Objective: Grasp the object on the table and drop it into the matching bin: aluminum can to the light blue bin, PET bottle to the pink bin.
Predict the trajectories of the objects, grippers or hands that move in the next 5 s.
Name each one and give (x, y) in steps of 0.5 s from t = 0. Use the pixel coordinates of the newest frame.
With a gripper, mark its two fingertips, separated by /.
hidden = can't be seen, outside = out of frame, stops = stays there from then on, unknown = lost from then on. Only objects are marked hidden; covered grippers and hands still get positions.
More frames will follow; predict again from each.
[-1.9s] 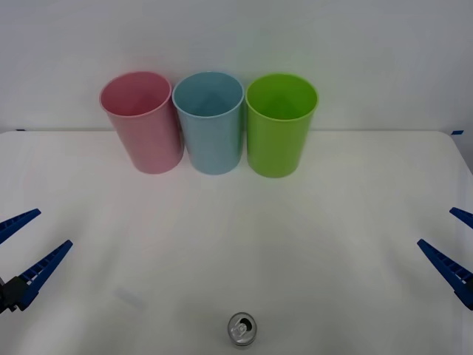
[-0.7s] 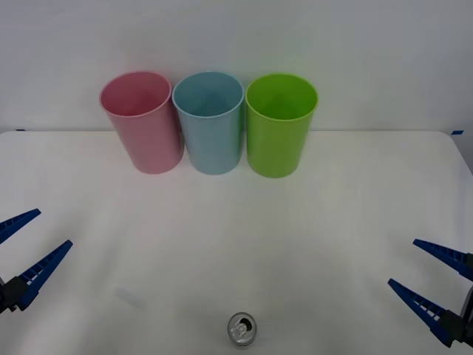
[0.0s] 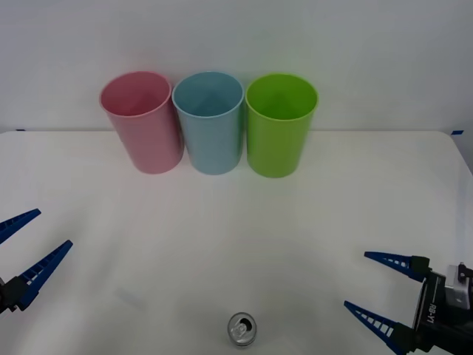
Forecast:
black aluminum soda can: (242, 330) (242, 330) (242, 330) (242, 330) (242, 330) (242, 330) (242, 330) (243, 327) (244, 320) (245, 309) (247, 278)
robot's right gripper: (350, 300)/(369, 255) (314, 318)/(325, 268) (292, 340)/(297, 284) (280, 351)/(281, 292) (257, 352)/(260, 294) outside/(246, 299) outside/(234, 300) (228, 346)/(232, 310) (230, 325)/(230, 322) (231, 314)/(231, 310) (231, 285)/(232, 282)

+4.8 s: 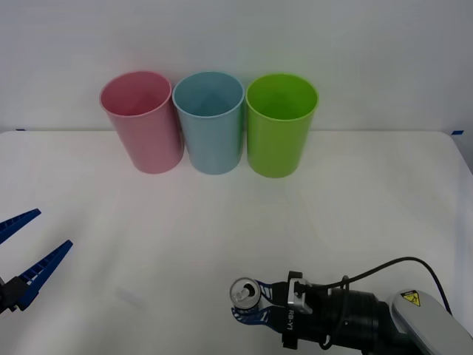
black aluminum soda can: (246, 297) (248, 250) (250, 200) (253, 136) (245, 85) (227, 58) (212, 53) (206, 68) (211, 122) hidden hidden
robot's right gripper: (232, 300)/(233, 296) (229, 253)/(230, 250) (233, 195)/(235, 192) (238, 127)/(240, 125) (230, 75)/(233, 73) (212, 47)/(215, 46) (199, 45)/(202, 45) (194, 47)/(197, 46) (178, 52)/(214, 43) (183, 54)/(225, 41) (206, 85)/(245, 64)

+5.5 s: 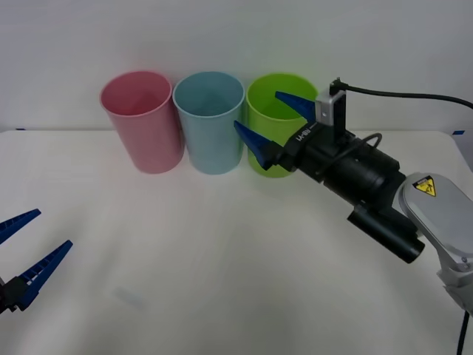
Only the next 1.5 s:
robot's right gripper: (240, 123)/(277, 97) (287, 178)/(318, 142) (327, 222)/(354, 180) (361, 252)/(387, 208)

